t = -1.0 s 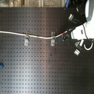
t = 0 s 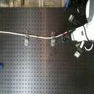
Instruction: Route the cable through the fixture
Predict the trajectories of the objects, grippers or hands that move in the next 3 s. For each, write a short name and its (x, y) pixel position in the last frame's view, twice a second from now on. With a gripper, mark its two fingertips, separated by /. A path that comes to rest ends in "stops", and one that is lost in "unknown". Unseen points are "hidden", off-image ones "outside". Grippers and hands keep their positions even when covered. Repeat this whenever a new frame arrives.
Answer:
robot's right gripper: (81, 36)/(82, 35) (83, 38)/(84, 38) (83, 35)/(83, 35) (80, 36)/(80, 36) (81, 37)/(82, 37) (82, 39)/(83, 39) (82, 36)/(83, 36)

